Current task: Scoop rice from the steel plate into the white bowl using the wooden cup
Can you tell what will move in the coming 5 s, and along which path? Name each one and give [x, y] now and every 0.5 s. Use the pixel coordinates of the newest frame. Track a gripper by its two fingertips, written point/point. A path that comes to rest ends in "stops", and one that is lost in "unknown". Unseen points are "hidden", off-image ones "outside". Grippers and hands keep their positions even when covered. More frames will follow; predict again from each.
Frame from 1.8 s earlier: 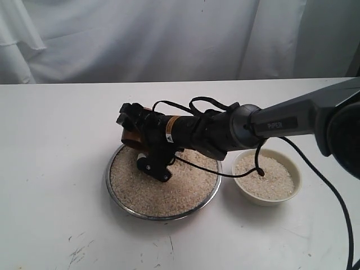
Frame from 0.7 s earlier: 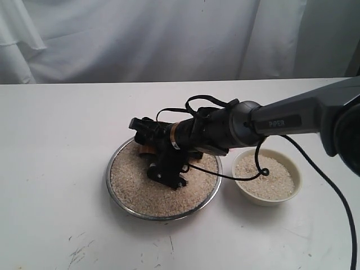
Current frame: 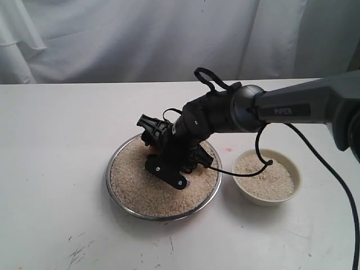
wooden cup: [161, 151] hidden hidden [166, 164] [165, 165] [166, 164] [167, 160] [175, 145] [205, 127] [235, 129] [264, 145]
robot's right gripper: [180, 164]/[152, 148] [184, 175]/[155, 158] [185, 181]/[156, 162] [184, 183]/[159, 160] [178, 190]/[155, 164] [175, 189]/[156, 161] [177, 182]/[159, 154] [186, 166]/[167, 138] [214, 148]/[193, 119] [259, 152]/[234, 124] [283, 159]/[255, 133]

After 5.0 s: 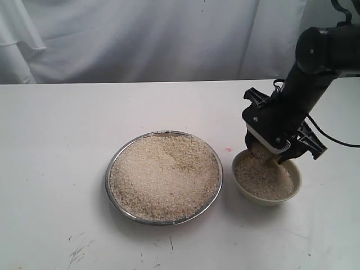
wooden cup: [264, 145] [268, 144] [272, 143] hidden [280, 137] hidden hidden [217, 107] [228, 95] [241, 79] [254, 63]
robot's right gripper: [283, 159]/[255, 133] [296, 150]/[264, 128] [302, 153]/[266, 135] [298, 139]/[260, 125] [296, 134]/[257, 122] [301, 134]/[260, 125] [303, 138]/[266, 117] [235, 138]/[228, 98] [185, 107]/[202, 73] [185, 76]/[209, 51] [227, 79]/[250, 63]

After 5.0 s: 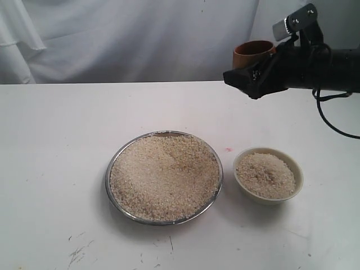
wooden cup: [254, 63] [267, 64] [280, 65] [282, 87] [253, 149] [253, 69] [252, 31] [255, 13] [278, 3] hidden [241, 46]
robot's right gripper: [227, 79]/[250, 63] [220, 80]/[241, 63] [259, 73]/[281, 59] [251, 83]/[266, 67] [225, 179]/[238, 151] [218, 89]/[239, 65] [229, 24]/[254, 1] [223, 25]/[246, 9] outside outside [208, 63]/[237, 47]

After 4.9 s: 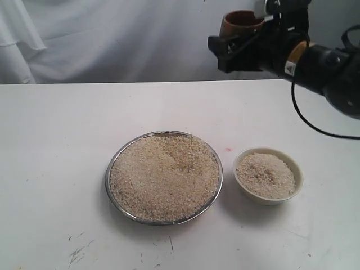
wooden cup: [241, 34] [239, 94] [236, 155] [234, 203] [230, 199] [226, 195] [251, 146] [283, 85] [275, 98] [257, 111] [250, 115]
robot's right gripper: [212, 45]/[243, 33] [210, 113]/[230, 87] [208, 192]/[215, 151] [214, 241]/[211, 197] [207, 246]/[206, 203] [203, 231]/[205, 190] [221, 162]/[227, 127] [260, 94]/[280, 72] [253, 106]/[270, 90] [235, 120]/[249, 103] [230, 125]/[244, 107]

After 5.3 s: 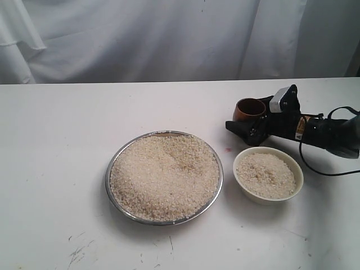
robot's right gripper: [228, 125]/[245, 104] [227, 104]/[246, 80] [243, 54]/[249, 42] [256, 0]/[256, 0] outside outside outside outside outside outside outside

